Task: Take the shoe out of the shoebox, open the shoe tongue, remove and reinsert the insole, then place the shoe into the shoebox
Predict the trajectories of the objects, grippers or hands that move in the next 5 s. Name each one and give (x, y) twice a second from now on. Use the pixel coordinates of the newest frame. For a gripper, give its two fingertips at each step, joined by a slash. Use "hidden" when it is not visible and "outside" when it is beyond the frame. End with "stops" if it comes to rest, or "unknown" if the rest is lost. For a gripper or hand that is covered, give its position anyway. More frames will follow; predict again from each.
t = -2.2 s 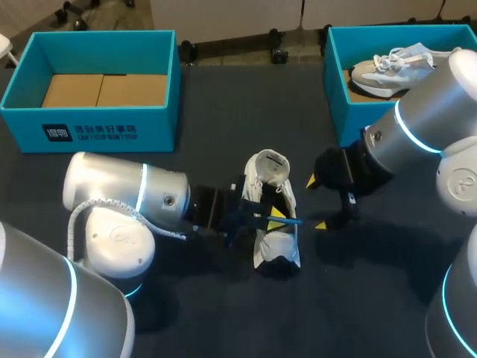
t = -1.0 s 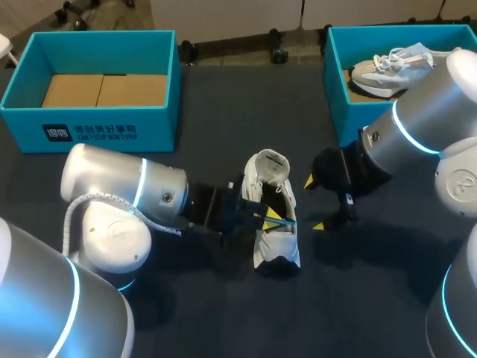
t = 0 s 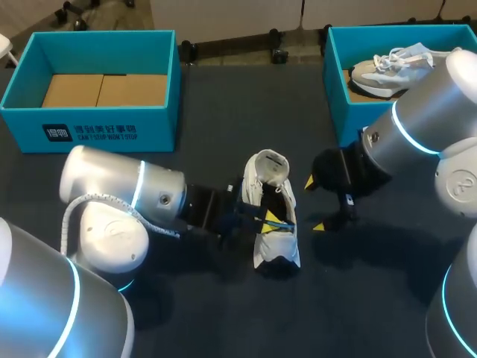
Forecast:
robot's left gripper: (278, 223)/(277, 226) (281, 213)/(278, 222) (279, 200)/(273, 226) (271, 199)/(265, 219) (262, 204)/(262, 205) (249, 186)/(248, 186) (244, 180)/(243, 181) (244, 180)/(244, 181) (238, 184)/(237, 184) (240, 164)/(239, 164) (246, 147)/(245, 148)
robot's right gripper: (318, 228)/(310, 192) (317, 229)/(309, 192) (316, 228)/(308, 191) (314, 228)/(307, 191) (319, 229)/(312, 192) (328, 227)/(322, 190) (331, 224)/(326, 187) (333, 220)/(329, 184) (354, 206)/(350, 169) (380, 190)/(378, 153) (392, 183)/(389, 147)

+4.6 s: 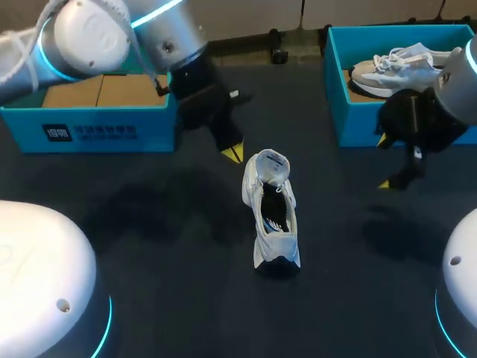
robot's left gripper: (240, 160)/(240, 160) (249, 148)/(248, 148) (260, 160)/(259, 160) (265, 186)/(264, 186) (271, 193)/(270, 193) (267, 203)/(266, 203) (269, 215)/(268, 215) (267, 227)/(266, 227) (268, 224)/(267, 224) (270, 234)/(269, 234) (275, 234)/(274, 234)

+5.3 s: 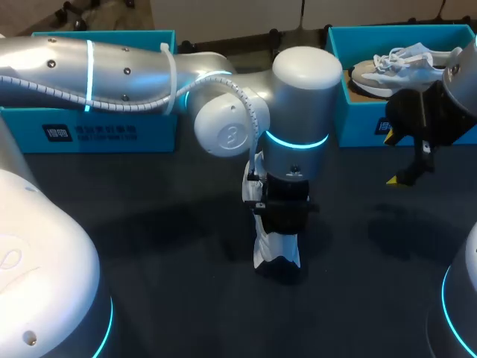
robot's left gripper: (275, 240)/(275, 240) (277, 235)/(276, 235) (274, 205)/(274, 205) (276, 200)/(260, 203) (287, 196)/(248, 200) (286, 187)/(247, 189) (282, 160)/(243, 162) (274, 150)/(248, 151) (272, 163)/(258, 163) (274, 175)/(260, 174) (276, 185)/(262, 185)

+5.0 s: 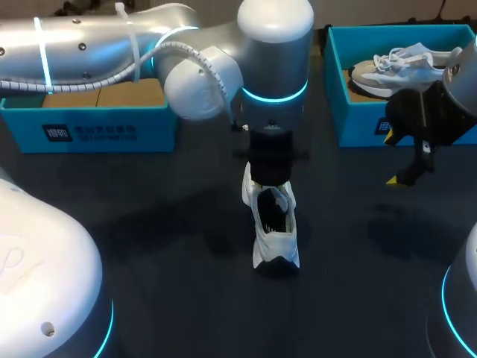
robot's left gripper: (276, 185)/(262, 185) (275, 198)/(264, 197) (276, 200)/(264, 201) (277, 193)/(266, 193) (276, 208)/(265, 208) (276, 206)/(266, 207) (280, 194)/(258, 200) (284, 191)/(246, 202) (279, 191)/(251, 215) (269, 190)/(258, 224) (275, 214)/(275, 250)

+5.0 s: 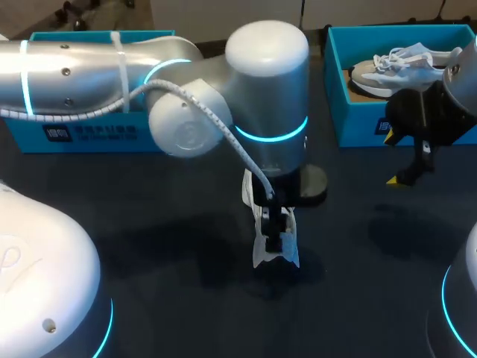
white sneaker: (272, 212) (272, 212) (272, 212) (272, 211) (272, 205) (270, 183) (270, 164) (269, 145) (268, 134) (266, 133) (240, 121)
robot's left gripper: (275, 214)/(275, 250) (279, 232)/(279, 267) (277, 240)/(279, 272) (277, 259)/(278, 268) (275, 259)/(275, 265) (270, 234)/(270, 241) (267, 218)/(265, 224) (261, 195)/(260, 202) (258, 183)/(257, 189) (257, 183)/(255, 190) (229, 172)/(227, 178)

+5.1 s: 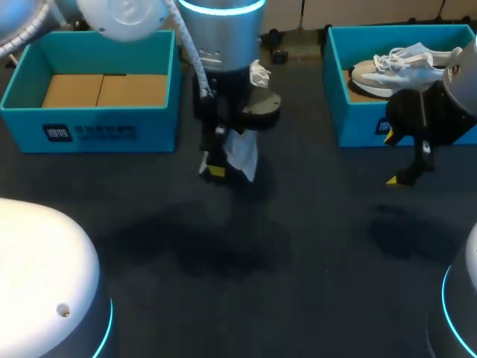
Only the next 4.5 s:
white sneaker: (234, 119) (186, 102) (138, 90) (89, 82) (40, 72) (30, 70) (25, 65) (17, 50) (20, 34) (20, 26)
robot's left gripper: (221, 168)/(219, 174) (170, 144)/(167, 150) (123, 132)/(120, 137) (74, 123)/(72, 128) (23, 111)/(22, 116) (17, 109)/(15, 113) (12, 106)/(9, 111) outside outside outside

